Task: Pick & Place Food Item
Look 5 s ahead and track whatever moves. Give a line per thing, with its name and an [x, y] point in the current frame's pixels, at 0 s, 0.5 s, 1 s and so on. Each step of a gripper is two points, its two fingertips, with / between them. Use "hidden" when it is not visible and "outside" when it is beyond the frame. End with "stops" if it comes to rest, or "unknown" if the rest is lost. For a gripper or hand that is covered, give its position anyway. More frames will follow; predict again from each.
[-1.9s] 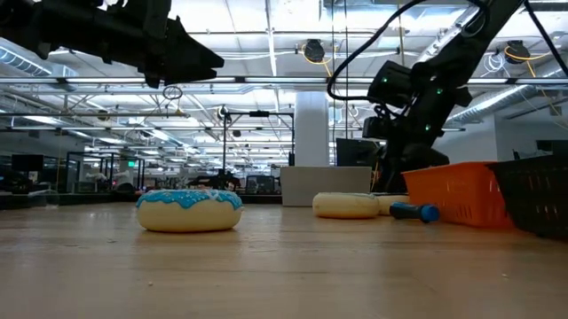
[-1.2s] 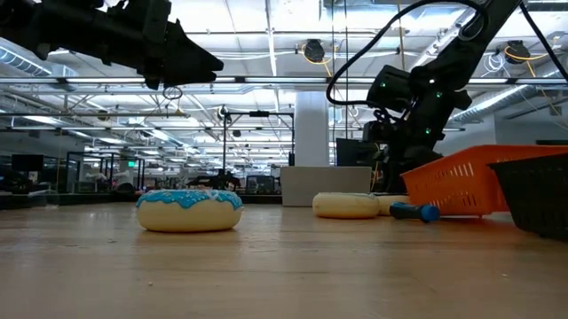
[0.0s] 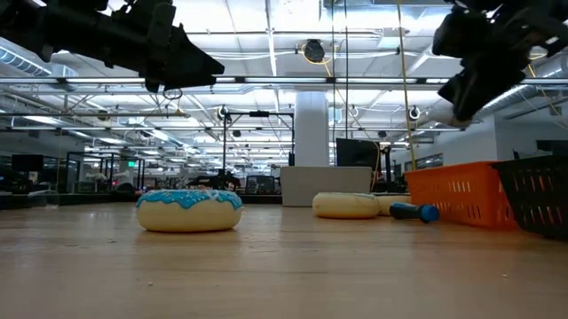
pale green frosted donut: [346, 206] [346, 206] [346, 206] [346, 206] [346, 206] [346, 206] [346, 206] [315, 205] [284, 205] stops
small translucent item: [446, 115] [479, 156] hidden hidden hidden hidden hidden hidden hidden hidden hidden
robot's left gripper: [218, 79]/[225, 69] [218, 80]/[225, 68] [217, 83]/[225, 72] [227, 71]/[232, 56] [341, 111]/[352, 107] [415, 166]/[435, 168] [407, 188]/[414, 189] [373, 223]/[374, 224] [367, 170]/[368, 170] [376, 208]/[402, 203] [372, 194]/[404, 191]
robot's right gripper: [453, 105]/[450, 106] [484, 139]/[480, 141] [486, 164]/[480, 165] [474, 151]/[463, 155] [406, 85]/[399, 91] [402, 49]/[395, 55] stops

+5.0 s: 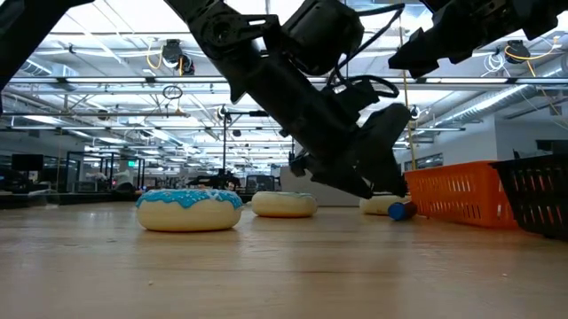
blue and black screwdriver: [403, 211] [402, 211] [396, 194] [413, 154] [462, 116] hidden hidden hidden hidden hidden hidden
pale green frosted donut: [284, 205] [285, 204] [285, 204] [284, 205] [284, 205] [284, 205] [284, 205] [284, 205] [286, 196] [299, 151] [313, 107]
robot's left gripper: [372, 194]/[404, 191] [375, 214]/[409, 214] [378, 214]/[388, 215] [401, 131]/[407, 129] [440, 116]/[452, 107] [367, 126]/[391, 107] [263, 159]/[281, 147] [269, 210]/[289, 202] [279, 196]/[289, 191] [316, 83]/[317, 83] [326, 57]/[327, 57]
robot's right gripper: [402, 53]/[395, 58] [398, 56]/[393, 60] [399, 55]/[393, 59] [398, 55]/[393, 59] [393, 42]/[387, 46] [394, 44]/[388, 49] [395, 48]/[389, 51] [397, 56]/[391, 59] [394, 55]/[389, 59] [379, 54]/[375, 65] [355, 54]/[354, 78]

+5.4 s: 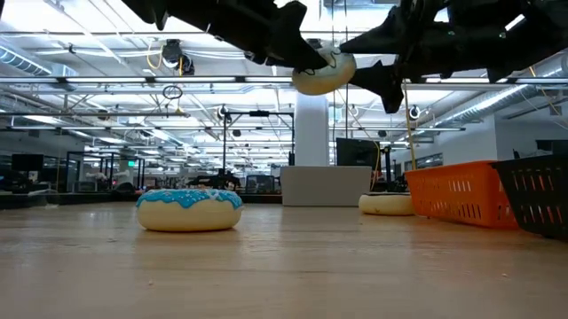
pale green frosted donut: [324, 71] [336, 56] [348, 41] [490, 12] [566, 120] [566, 158] [566, 159] [564, 154] [563, 156] [561, 163] [550, 164]
robot's left gripper: [324, 64]/[325, 63] [324, 64]/[326, 63] [310, 16]/outside [300, 52]/[318, 27] [306, 97]/[330, 76] [309, 92]/[333, 70] stops
robot's right gripper: [353, 50]/[350, 70] [347, 56]/[346, 65] [359, 41]/[358, 42] outside outside outside outside outside/[559, 132] [559, 112]/[529, 121] outside/[544, 122] [543, 111]/[514, 117]

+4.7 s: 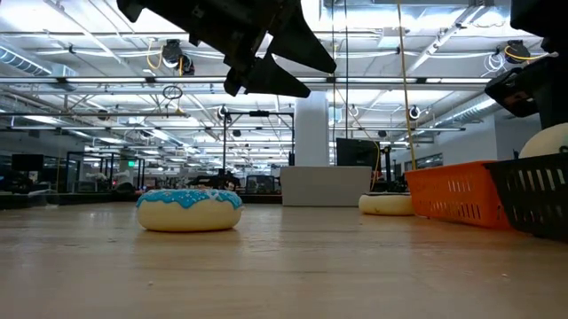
pale green frosted donut: [559, 163] [544, 164] stops
chocolate frosted donut: [387, 204] [387, 204] [387, 204] [387, 204] [387, 204] [387, 204] [385, 198] [387, 198] [391, 203] [388, 202] [373, 185]
robot's left gripper: [310, 92]/[334, 67] [310, 92]/[334, 67] [312, 98]/[333, 68] [316, 123]/[340, 98] [339, 173]/[363, 154] [345, 127]/[364, 101] [345, 133]/[364, 110] [340, 141]/[359, 120] stops
robot's right gripper: outside/[538, 121] [524, 109]/[499, 113] [498, 93]/[477, 96] [429, 27]/[424, 31] [411, 57]/[411, 58] [398, 138]/[399, 140] [385, 170]/[384, 172] [392, 176]/[392, 176] [393, 177]/[392, 178] [393, 179]/[392, 179] [369, 164]/[369, 164]

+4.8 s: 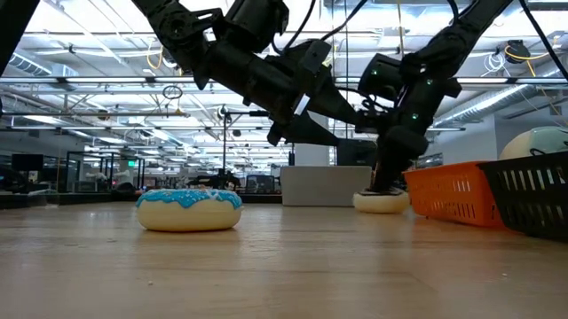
chocolate frosted donut: [382, 201] [360, 161] [372, 129] [377, 105] [371, 93] [369, 90] [374, 91] [380, 86] [379, 91] [381, 84] [382, 76]
robot's left gripper: [340, 142]/[359, 121] [339, 142]/[359, 120] [345, 130]/[364, 104] [351, 113]/[370, 84] [353, 106]/[369, 79] [361, 93]/[364, 88] [366, 88]/[368, 86] [371, 84]/[372, 82] [371, 86]/[373, 84] [368, 82]/[371, 79] [334, 52]/[346, 24]
robot's right gripper: [381, 174]/[381, 173] [365, 136]/[365, 136] [380, 92]/[380, 92] [385, 83]/[385, 83] [378, 69]/[378, 69] [377, 61]/[377, 61] [396, 40]/[395, 44] [389, 56]/[382, 67] [391, 60]/[388, 67] [393, 67]/[392, 68] [402, 41]/[402, 41]

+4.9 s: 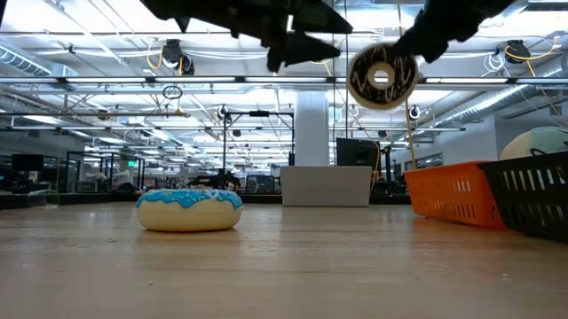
pale green frosted donut: [544, 164] [544, 164] [544, 164] [544, 164] [543, 164] [548, 164] [556, 164] [546, 165] [536, 166] stops
chocolate frosted donut: [382, 76] hidden hidden [566, 133] [566, 139] [566, 149] [566, 160] stops
robot's left gripper: [341, 50]/[352, 27] [334, 49]/[348, 9] [332, 35]/outside [331, 38]/outside [331, 38]/outside [331, 40]/outside [331, 39]/outside [331, 40]/outside [330, 41]/outside [253, 136]/[273, 108] [167, 204]/[186, 190]
robot's right gripper: [396, 53]/[396, 53] outside outside outside outside outside outside outside/[541, 116] outside/[524, 110] outside outside

